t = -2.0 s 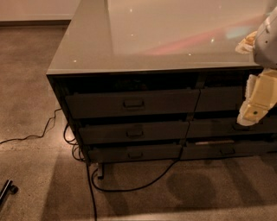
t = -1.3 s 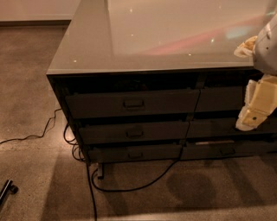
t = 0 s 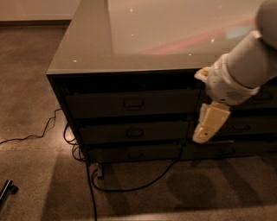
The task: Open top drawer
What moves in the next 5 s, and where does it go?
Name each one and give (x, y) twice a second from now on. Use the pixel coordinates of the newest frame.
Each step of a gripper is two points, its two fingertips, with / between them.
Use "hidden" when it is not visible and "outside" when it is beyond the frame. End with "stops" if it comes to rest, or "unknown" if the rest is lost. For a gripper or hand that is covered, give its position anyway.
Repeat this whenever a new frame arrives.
robot gripper with yellow fingers: (199, 141)/(196, 76) (176, 136)/(175, 78) (168, 133)/(166, 78) (165, 129)/(163, 77) (159, 126)/(158, 76) (153, 124)/(153, 77) (148, 126)/(148, 81) (145, 128)/(146, 83) (143, 132)/(142, 87) (143, 131)/(142, 87) (146, 129)/(146, 86)

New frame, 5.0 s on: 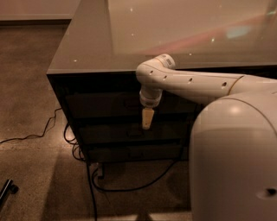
grey drawer with metal handle: (133, 98) (133, 98) (133, 99) (133, 99) (133, 100) (134, 103) (134, 105) stops
green snack bag: (133, 81) (133, 81) (133, 81) (133, 82) (133, 82) (134, 86) (134, 88) stops
robot gripper with yellow fingers: (146, 129)/(146, 86) (147, 128)/(147, 86) (148, 122)/(148, 88) (150, 115)/(149, 92) (151, 107)/(150, 96) (152, 106)/(151, 99) (153, 107)/(152, 101) (154, 106)/(153, 101) (155, 106)/(154, 101) (153, 117)/(154, 93) (152, 124)/(152, 87)

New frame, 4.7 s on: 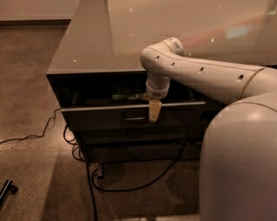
grey drawer with metal handle: (134, 107) (134, 107) (134, 107) (134, 107) (134, 110) (134, 115) (135, 117) (135, 117) (135, 119) (135, 121) (135, 122)
green snack bag: (134, 90) (134, 90) (134, 90) (134, 90) (134, 94) (134, 99) (134, 101) (134, 101) (134, 103) (135, 105) (135, 106)
robot gripper with yellow fingers: (153, 121)/(154, 90) (152, 125)/(152, 85) (151, 132)/(149, 89) (152, 135)/(151, 93) (155, 131)/(154, 101) (157, 128)/(156, 109) (158, 131)/(157, 111) (162, 131)/(160, 112) (165, 137)/(163, 110) (164, 146)/(163, 105) (165, 151)/(162, 104)

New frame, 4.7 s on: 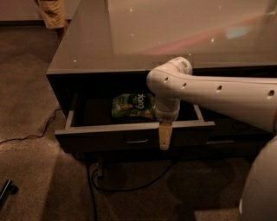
grey drawer with metal handle: (135, 122) (135, 122) (135, 122) (135, 123) (135, 127) (136, 131) (136, 133) stops
green snack bag: (135, 106) (135, 106) (135, 106) (135, 108) (135, 113) (135, 118) (135, 120) stops
robot gripper with yellow fingers: (164, 149)/(163, 103) (165, 151)/(162, 105) (166, 154)/(161, 107) (167, 155)/(161, 112) (168, 154)/(162, 122) (170, 153)/(164, 131) (170, 152)/(164, 135) (170, 152)/(166, 138) (174, 157)/(170, 136) (174, 170)/(168, 126) (175, 174)/(170, 121)

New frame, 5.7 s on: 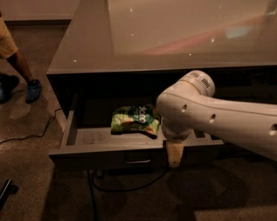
grey drawer with metal handle: (136, 133) (136, 133) (136, 133) (136, 133) (136, 133) (136, 134) (136, 136) (136, 137) (137, 139) (137, 141) (137, 144)
green snack bag: (135, 120) (135, 120) (135, 120) (135, 120) (135, 120) (135, 121) (135, 123) (135, 125) (136, 127) (136, 129) (136, 132)
robot gripper with yellow fingers: (174, 167)/(170, 116) (170, 156)/(168, 118) (167, 145)/(166, 121) (165, 134)/(164, 124) (163, 132)/(162, 128) (161, 137)/(160, 133) (158, 142)/(158, 139) (160, 144)/(159, 141) (163, 147)/(162, 143) (166, 149)/(165, 146) (171, 152)/(170, 148)

